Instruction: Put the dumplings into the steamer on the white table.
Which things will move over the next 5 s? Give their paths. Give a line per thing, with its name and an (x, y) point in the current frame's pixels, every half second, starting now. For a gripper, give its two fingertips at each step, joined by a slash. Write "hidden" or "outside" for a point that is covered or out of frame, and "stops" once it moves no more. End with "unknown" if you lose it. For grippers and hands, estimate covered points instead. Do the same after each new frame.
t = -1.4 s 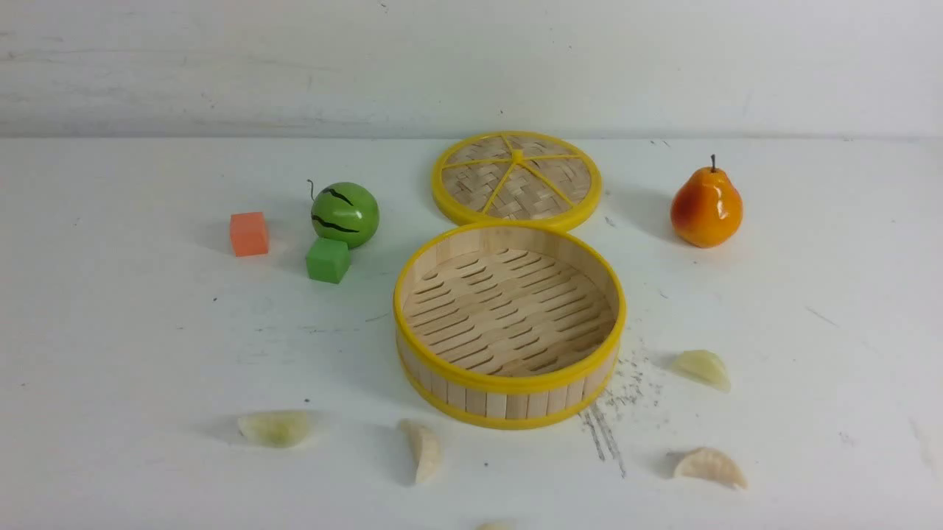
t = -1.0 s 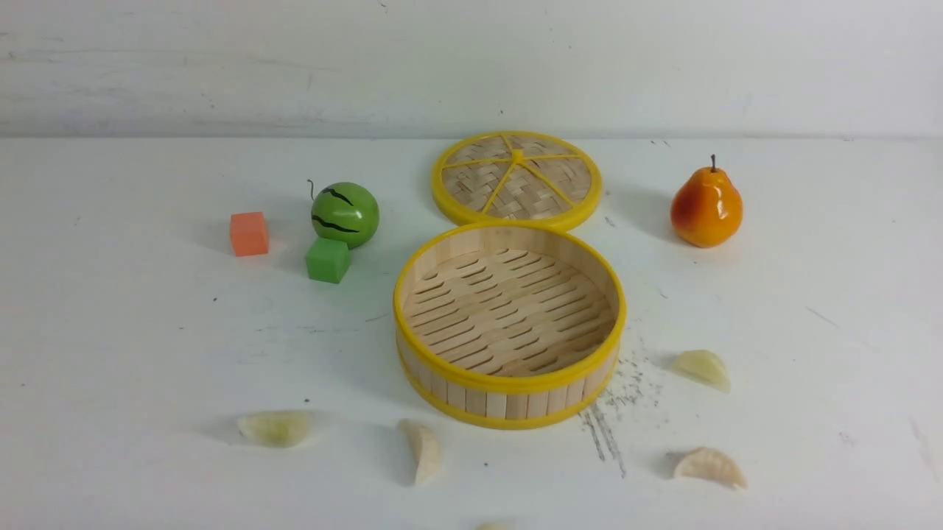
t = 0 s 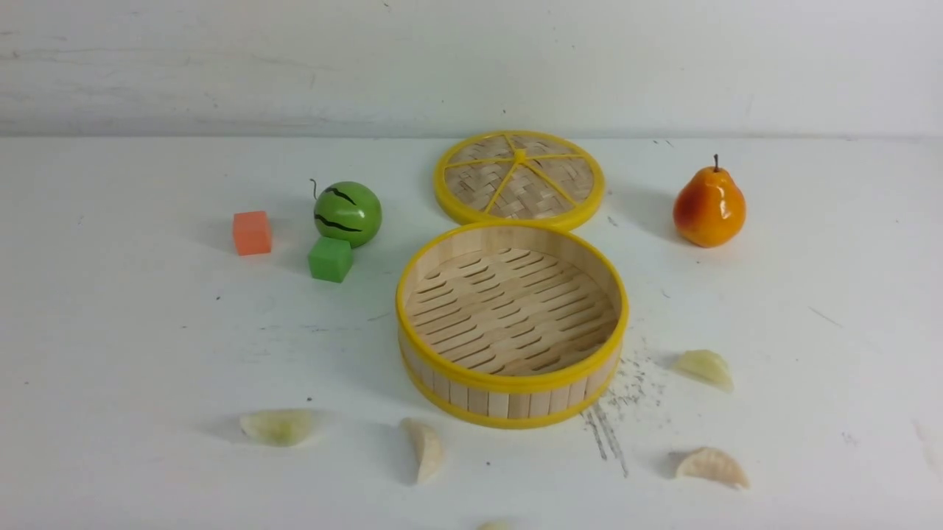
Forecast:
pale green dumpling: (278, 427) (278, 427) (278, 427) (278, 427) (278, 427) (278, 427) (278, 427) (274, 428) (285, 357) (435, 285) hidden
robot's left gripper: outside outside outside outside (52, 422)/(52, 422) (237, 445)/(273, 442) (261, 418)/(321, 373) (264, 444)/(305, 406) (265, 407)/(295, 399) (445, 232)/(472, 232) (548, 286)/(568, 289)
robot's right gripper: outside outside outside outside (881, 351)/(881, 351) (876, 375)/(877, 374) (923, 362)/(925, 360) (919, 401)/(921, 397) stops

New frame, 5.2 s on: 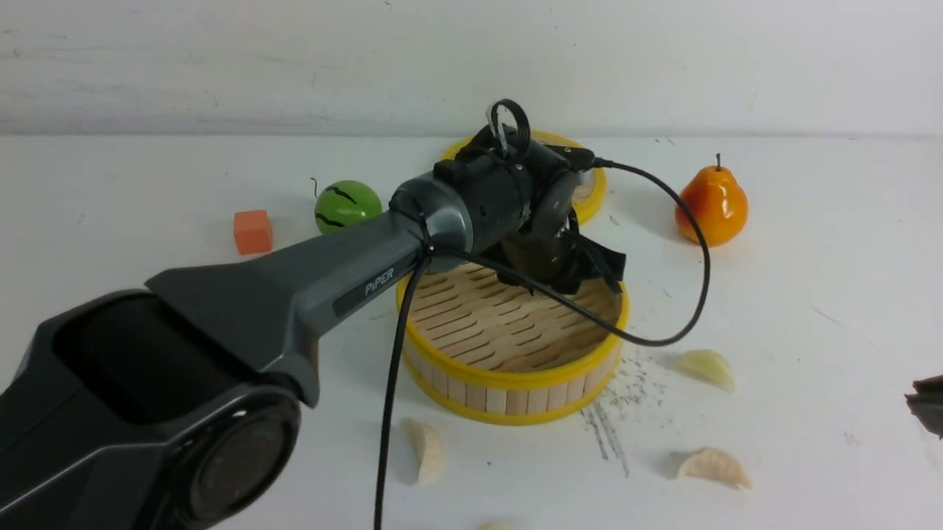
white dumpling: (424, 449) (424, 449) (424, 449) (419, 454) (451, 355) (497, 269) (509, 293) (511, 292) hidden (511, 292) (511, 292)
pale green dumpling: (498, 529) (498, 529) (498, 529) (498, 529) (498, 529) (498, 529) (498, 529) (498, 529) (498, 529) hidden (491, 296)
robot's left gripper: (543, 281)/(569, 286) (482, 171)/(554, 183) (346, 340)/(414, 358) (398, 448)/(457, 447) (428, 378)/(451, 380) (499, 270)/(520, 271) (493, 287)/(538, 290) (474, 190)/(547, 200) (445, 467)/(507, 506) outside (508, 347)/(536, 357)
robot's right gripper: (920, 405)/(926, 396) (913, 396)/(921, 384) (910, 396)/(921, 382) (910, 392)/(923, 375) (913, 387)/(926, 370) (912, 389)/(927, 370) (931, 401)/outside (931, 402)/outside (925, 394)/(942, 371) stops

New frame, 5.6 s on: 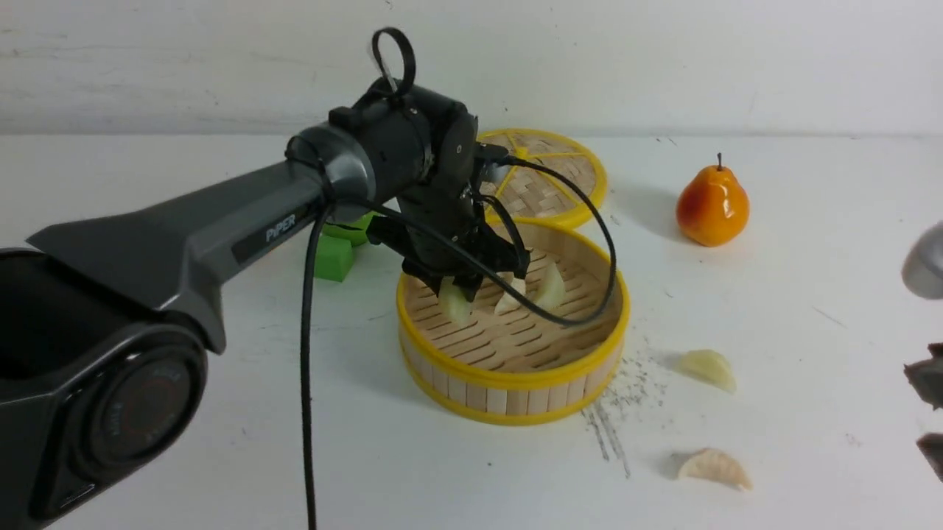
pale green dumpling: (706, 368) (706, 368) (706, 368) (709, 370) hidden hidden (477, 358) stops
pinkish white dumpling: (713, 468) (713, 468) (713, 468) (713, 468) (713, 468) (713, 468) (713, 468) (712, 473) (678, 384) (567, 340) (546, 343)
robot's left gripper: (450, 286)/(475, 292) (410, 182)/(460, 193) (344, 37)/(344, 37) (135, 374)/(135, 374) (9, 442)/(9, 442) (2, 459)/(2, 459) outside (10, 464)/(12, 465) (31, 488)/(34, 489) outside outside
robot's right gripper: (914, 379)/(940, 360) (878, 306)/(878, 305) (712, 339)/(738, 319) (699, 380)/(719, 355) (569, 253)/(590, 237) (479, 354)/(512, 336) (685, 395)/(733, 353) (698, 482)/(728, 440) (676, 397)/(689, 381) (545, 326)/(563, 319) (567, 305)/(602, 291)

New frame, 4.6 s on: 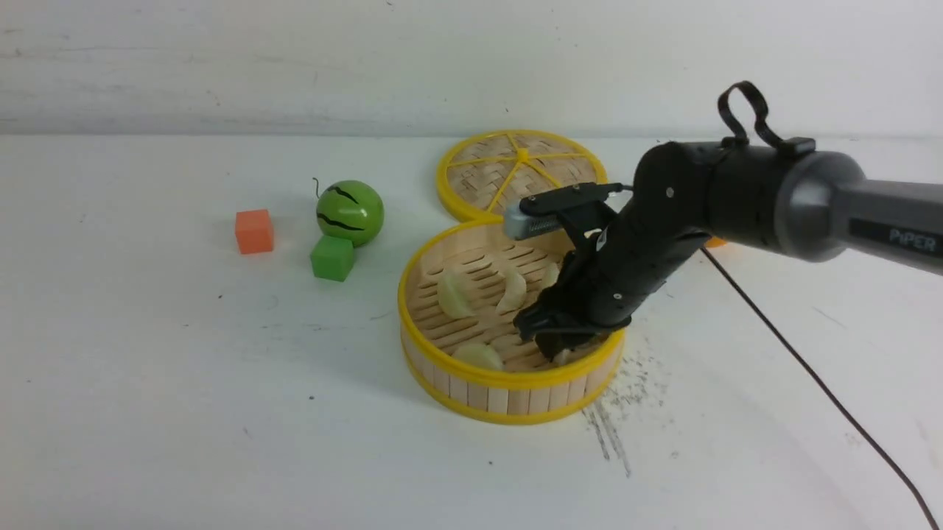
robot's right gripper: (542, 345)/(563, 337) (602, 299)/(627, 287) (823, 371)/(823, 371) outside outside outside outside outside stops

